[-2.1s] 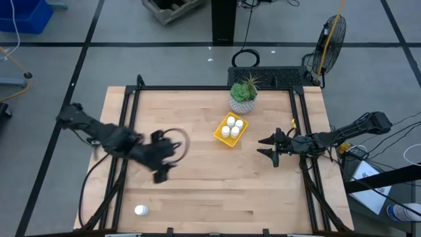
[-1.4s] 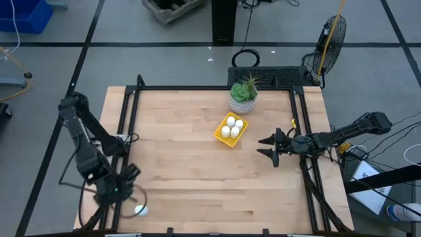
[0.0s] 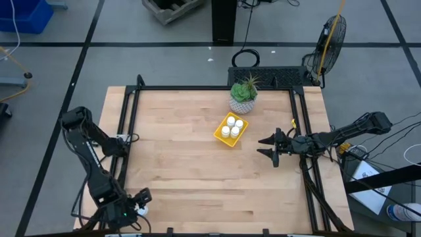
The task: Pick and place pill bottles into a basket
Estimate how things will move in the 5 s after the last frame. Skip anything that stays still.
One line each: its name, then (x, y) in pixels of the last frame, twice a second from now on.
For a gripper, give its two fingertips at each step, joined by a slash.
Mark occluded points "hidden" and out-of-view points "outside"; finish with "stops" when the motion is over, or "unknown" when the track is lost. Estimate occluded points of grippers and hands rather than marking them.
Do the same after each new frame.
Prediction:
white pill bottle: (141, 210) (141, 210) (141, 210) (141, 210) (141, 210) (141, 210) (141, 210) (141, 210) (141, 210) (143, 208) (157, 196)
robot's left gripper: (145, 210)/(133, 216) (147, 208)/(136, 215) (147, 208)/(136, 215) (148, 206)/(138, 213) (144, 209)/(133, 216) (145, 207)/(134, 215) (146, 206)/(135, 214) (147, 207)/(136, 215) (147, 209)/(137, 217) (144, 211)/(137, 216) (156, 199)/(150, 205)

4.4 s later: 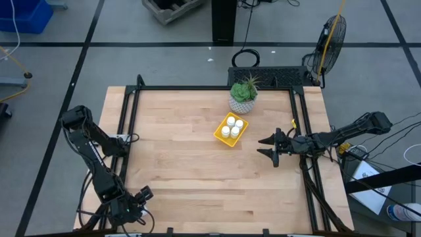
white pill bottle: (141, 210) (151, 201) (182, 176) (210, 144) (234, 130) (234, 129) (234, 129) (235, 130) (233, 133) (230, 139) (229, 141)
robot's left gripper: (144, 211)/(137, 216) (153, 203)/(147, 209) (185, 170)/(181, 178) (213, 138)/(212, 146) (231, 126)/(232, 134) (230, 125)/(231, 132) (233, 129)/(235, 135) (233, 128)/(235, 134) (229, 132)/(231, 138) (230, 138)/(231, 144) (229, 135)/(232, 147)

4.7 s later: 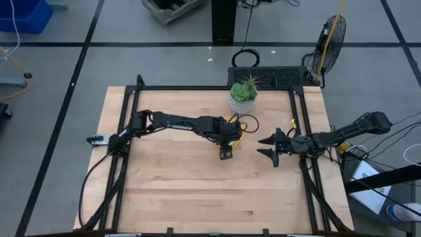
robot's left gripper: (229, 138)/(230, 147) (230, 134)/(232, 145) (231, 136)/(232, 146) (209, 136)/(209, 144) (212, 143)/(212, 149) (213, 151)/(213, 157) (215, 151)/(215, 157) (206, 157)/(205, 163) (165, 164)/(160, 169) (151, 169)/(147, 174) (152, 174)/(147, 179)
robot's right gripper: (257, 149)/(259, 142) (257, 149)/(259, 142) (257, 149)/(259, 142) (257, 149)/(259, 142) (257, 149)/(259, 142) (260, 150)/(260, 142) (267, 152)/(265, 145) stops

